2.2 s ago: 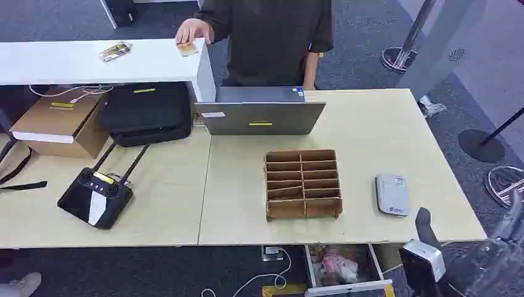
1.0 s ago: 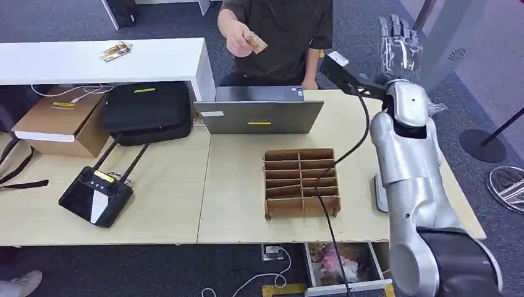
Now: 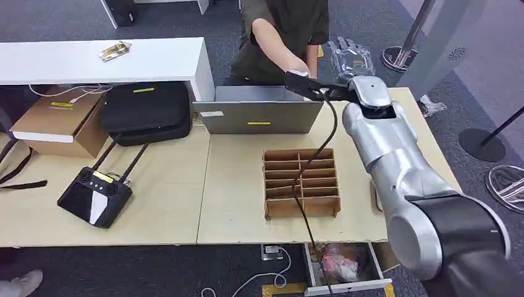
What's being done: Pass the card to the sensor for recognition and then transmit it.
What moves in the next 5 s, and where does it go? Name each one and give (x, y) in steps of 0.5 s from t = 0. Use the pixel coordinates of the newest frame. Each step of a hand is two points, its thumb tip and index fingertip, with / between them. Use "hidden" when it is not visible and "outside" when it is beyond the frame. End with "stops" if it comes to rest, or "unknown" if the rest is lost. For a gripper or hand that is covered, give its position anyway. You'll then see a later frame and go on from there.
gold printed card: hidden (320, 71) (322, 71) (324, 73) (329, 73) (344, 58) (359, 49) (384, 62) (421, 110) (439, 138) (439, 142)
robot hand: (336, 80)/(331, 43) (329, 78)/(327, 56) (327, 76)/(327, 64) (329, 77)/(332, 67) (335, 76)/(343, 67) (350, 61)/(359, 55) (365, 53)/(377, 49) (388, 65)/(402, 62) (425, 114)/(439, 111) (443, 143)/(457, 139) (443, 147)/(457, 143)
human hand on the left: (309, 75)/(305, 81) (312, 73)/(310, 79) (312, 69)/(312, 78) (255, 62)/(250, 75) (180, 58)/(167, 70) (179, 67)/(168, 78) (179, 73)/(168, 83) (179, 72)/(169, 83) (181, 73)/(170, 85) (188, 72)/(174, 85) (197, 72)/(181, 84)

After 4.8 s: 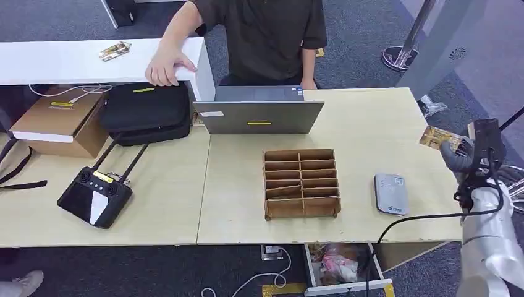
gold printed card: (440, 139) (437, 147) (409, 179) (402, 187) (417, 189) (421, 189) (413, 190) (400, 188) (395, 186) (386, 152) (358, 114)
robot hand: (445, 144)/(458, 140) (441, 151)/(455, 147) (412, 183)/(422, 179) (406, 191)/(415, 187) (421, 193)/(430, 188) (425, 193)/(434, 188) (417, 194)/(426, 189) (403, 192)/(412, 187) (398, 190)/(407, 185) (391, 157)/(400, 148) (364, 118)/(373, 107)
human hand on the left: (196, 70)/(176, 84) (199, 75)/(188, 83) (198, 77)/(188, 84) (199, 78)/(189, 86) (203, 76)/(192, 82) (255, 65)/(244, 73) (280, 68)/(270, 77) (282, 73)/(272, 82) (278, 75)/(269, 84) (281, 71)/(270, 81) (288, 68)/(278, 81)

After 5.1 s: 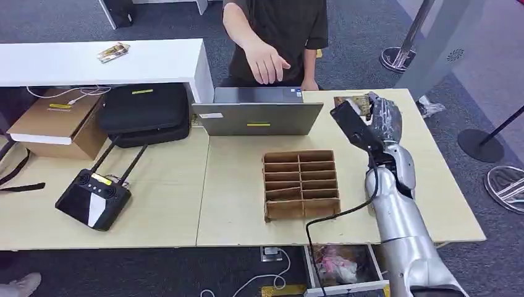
gold printed card: (352, 106) (303, 80) (274, 75) (206, 48) (172, 56) (169, 59) (168, 58) (169, 56) stops
robot hand: (359, 111)/(368, 99) (310, 84)/(320, 74) (280, 80)/(287, 68) (268, 88)/(281, 51) (264, 100)/(281, 54) (284, 115)/(303, 67) (331, 123)/(351, 75) (369, 131)/(379, 82) (407, 139)/(408, 90) (421, 192)/(422, 143) (414, 220)/(421, 172)
human hand on the left: (289, 67)/(280, 80) (288, 66)/(278, 84) (262, 63)/(256, 74) (207, 42)/(198, 46) (173, 48)/(162, 55) (169, 56)/(158, 63) (170, 60)/(161, 68) (173, 59)/(162, 66) stops

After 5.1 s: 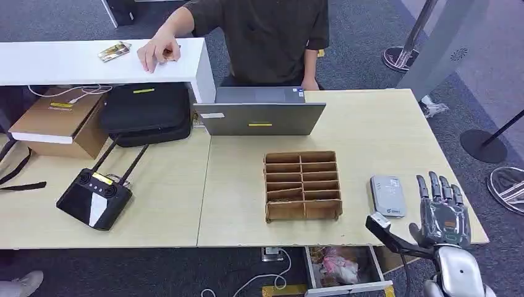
robot hand: (412, 225)/(420, 176) (400, 226)/(413, 179) (371, 224)/(379, 177) (356, 220)/(360, 174) (363, 213)/(363, 167) (370, 208)/(371, 159) (358, 212)/(360, 164) (341, 211)/(345, 164) (330, 207)/(336, 159) (329, 211)/(334, 162) (336, 221)/(339, 173)

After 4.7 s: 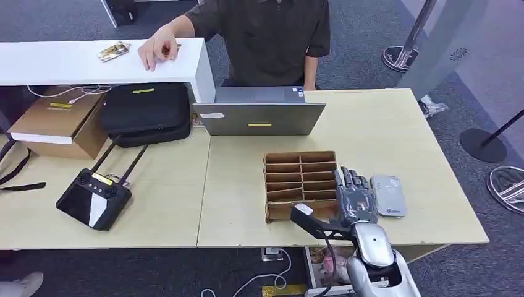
gold printed card: hidden hidden hidden hidden hidden hidden (361, 159) (377, 153) (374, 126) (350, 86) (331, 84)
robot hand: (332, 220)/(337, 171) (340, 222)/(341, 174) (329, 217)/(332, 169) (320, 205)/(322, 170) (319, 195)/(323, 185) (319, 192)/(323, 184) (345, 169)/(348, 162) (373, 154)/(376, 147) (371, 125)/(374, 119) (349, 84)/(352, 77) (332, 82)/(336, 76)
human hand on the left: (173, 57)/(164, 60) (173, 57)/(164, 60) (173, 57)/(164, 60) (173, 57)/(164, 60) (173, 57)/(164, 60) (170, 57)/(164, 60) (166, 45)/(162, 51) (219, 41)/(214, 49) (272, 45)/(266, 57) (300, 51)/(293, 70) (313, 70)/(306, 79)

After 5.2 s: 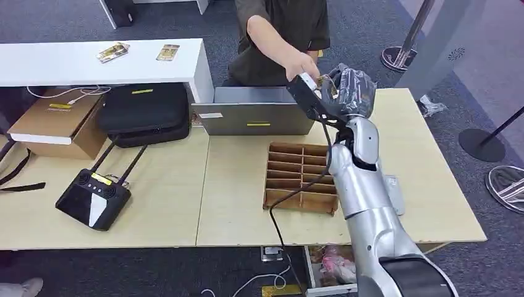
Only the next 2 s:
gold printed card: (323, 83) (249, 35) (191, 24) (169, 51) (168, 51)
robot hand: (326, 81)/(330, 75) (323, 93)/(341, 61) (324, 103)/(351, 53) (353, 120)/(392, 70) (390, 139)/(444, 92)
human hand on the left: (318, 77)/(311, 83) (244, 33)/(238, 37) (187, 16)/(181, 20) (165, 37)/(159, 41) (163, 44)/(157, 50)

